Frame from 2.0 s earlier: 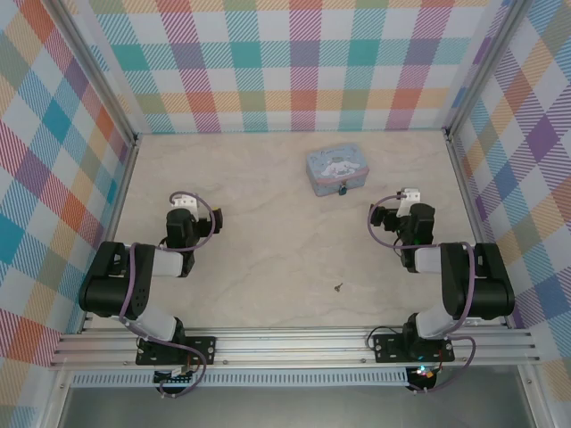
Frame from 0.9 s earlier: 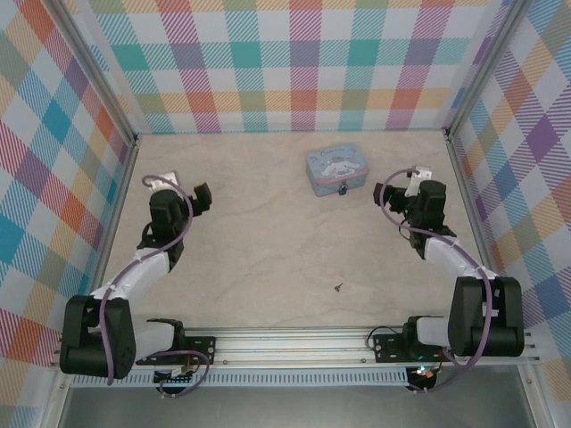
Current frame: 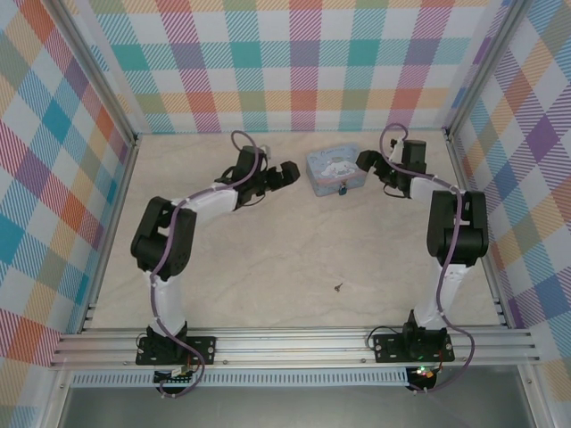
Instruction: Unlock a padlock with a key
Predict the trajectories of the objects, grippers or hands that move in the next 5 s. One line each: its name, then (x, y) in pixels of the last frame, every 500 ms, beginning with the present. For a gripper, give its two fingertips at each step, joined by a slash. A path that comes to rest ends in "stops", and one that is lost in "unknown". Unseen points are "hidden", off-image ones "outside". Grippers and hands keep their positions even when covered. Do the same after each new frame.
light blue tin box: (337, 169) (337, 169) (320, 184) (304, 199) (294, 208) stops
small blue padlock: (343, 190) (343, 190) (322, 205) (301, 221) (288, 231) stops
small metal key: (338, 287) (338, 287) (338, 287) (338, 287) (338, 287) (338, 287) (338, 287) (338, 287) (338, 287) (337, 286) (333, 273)
robot's left gripper: (273, 180)/(296, 171) (305, 175)/(327, 166) (303, 178)/(325, 170) (277, 203)/(301, 195) (264, 202)/(288, 192) (244, 186)/(270, 179) (235, 192)/(263, 187) (234, 192)/(261, 187) (232, 192)/(260, 186) (229, 190)/(256, 184) (230, 203)/(254, 191)
robot's right gripper: (361, 158)/(381, 168) (351, 158)/(368, 166) (340, 169)/(356, 175) (314, 196)/(332, 199) (299, 224)/(318, 225) (320, 241)/(341, 245) (333, 284)/(349, 287) (333, 283)/(344, 285) (335, 285)/(340, 285) (339, 284)/(339, 284) (331, 259)/(332, 259)

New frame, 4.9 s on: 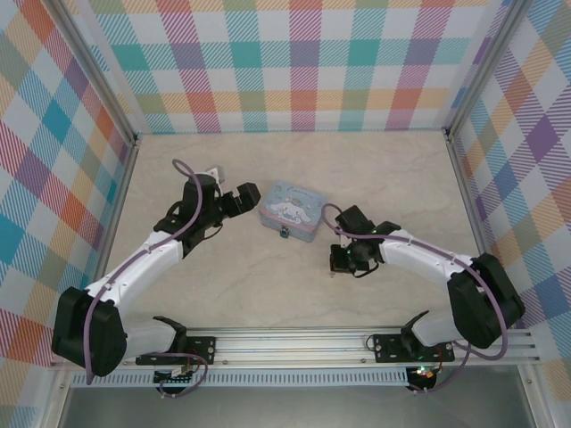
small metal key: (333, 273) hidden hidden hidden (263, 205) stops
robot's left gripper: (227, 199)/(253, 189) (247, 210)/(256, 188) (265, 208)/(259, 187) (266, 209)/(261, 192) (264, 202)/(261, 194) (264, 203)/(261, 194) (262, 201)/(261, 196) stops
robot's right gripper: (334, 265)/(334, 265) (312, 217)/(312, 217) (280, 186)/(280, 186) (261, 189)/(261, 189) (260, 189)/(260, 189) (260, 190)/(260, 190) (264, 198)/(264, 198) (264, 198)/(264, 198) (265, 199)/(265, 199) stops

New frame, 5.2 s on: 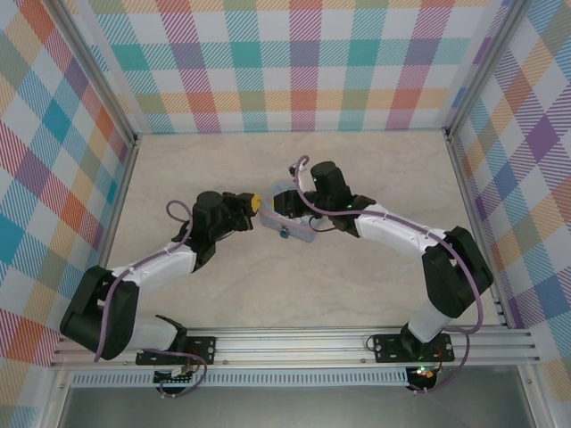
small metal key: (262, 205) (261, 185) (264, 183) (264, 181) (262, 178) (262, 178) (262, 178) (262, 178) hidden hidden hidden
robot's left gripper: (256, 195)/(256, 194) (254, 168)/(254, 168) (261, 166)/(261, 166) (259, 165)/(259, 165) (258, 163)/(258, 163) (258, 165)/(258, 164) (258, 163)/(258, 163) (258, 164)/(258, 164) (257, 165)/(257, 165) (235, 173)/(248, 166) (248, 219)/(271, 221)
robot's right gripper: (273, 198)/(277, 198) (281, 188)/(289, 186) (276, 177)/(278, 175) (271, 175)/(272, 174) (266, 179)/(267, 179) (265, 177)/(266, 177) (265, 175)/(265, 175) (264, 174)/(264, 174) (264, 176)/(264, 176) (279, 181)/(279, 181) (308, 194)/(308, 194)

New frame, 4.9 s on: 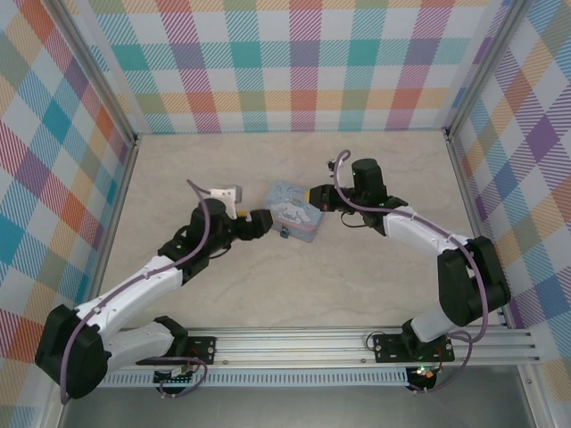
robot's left gripper: (245, 211)/(268, 211) (260, 232)/(282, 238) (272, 231)/(291, 236) (273, 230)/(293, 235) (276, 228)/(295, 233) (281, 227)/(297, 232) (288, 231)/(299, 234) (289, 228)/(300, 229) stops
robot's right gripper: (306, 193)/(306, 193) (310, 200)/(310, 200) (307, 203)/(307, 203) (307, 208)/(307, 208) stops

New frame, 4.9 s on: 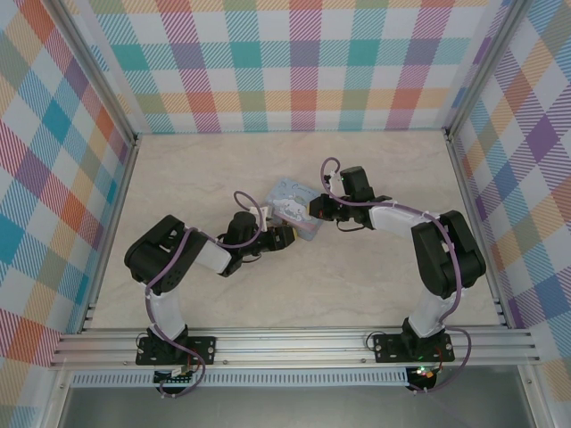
small blue padlock: (285, 227) (285, 226) hidden hidden hidden hidden hidden hidden (288, 224) (292, 224) (297, 226)
robot's right gripper: (308, 208)/(309, 208) (308, 208)/(309, 208) (308, 208)/(309, 208) (308, 208)/(309, 208) (308, 208)/(309, 208) (309, 208)/(309, 208) (309, 208)/(309, 208) (309, 208)/(309, 208) (310, 209)/(310, 209) (316, 228)/(316, 228) (316, 242)/(316, 242)

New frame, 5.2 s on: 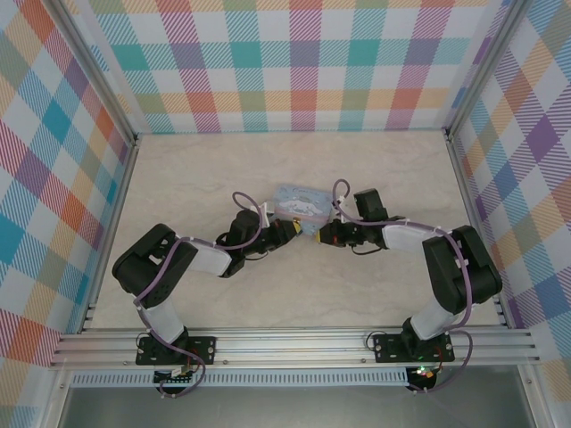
small blue padlock: (298, 227) (302, 224) (303, 221) (303, 221) (303, 220) (302, 218) (302, 217) stops
robot's left gripper: (298, 226)/(299, 226) (300, 221)/(301, 221) (303, 220)/(304, 219) (303, 218)/(304, 218) (303, 218)/(304, 217) (302, 216)/(303, 216) (302, 214)/(303, 213) stops
robot's right gripper: (317, 236)/(317, 236) (314, 240)/(314, 240) (311, 232)/(311, 232) (311, 228)/(311, 228) (311, 227)/(311, 227) (309, 225)/(309, 225) (309, 222)/(309, 222) (311, 222)/(311, 222) (311, 222)/(311, 222) stops

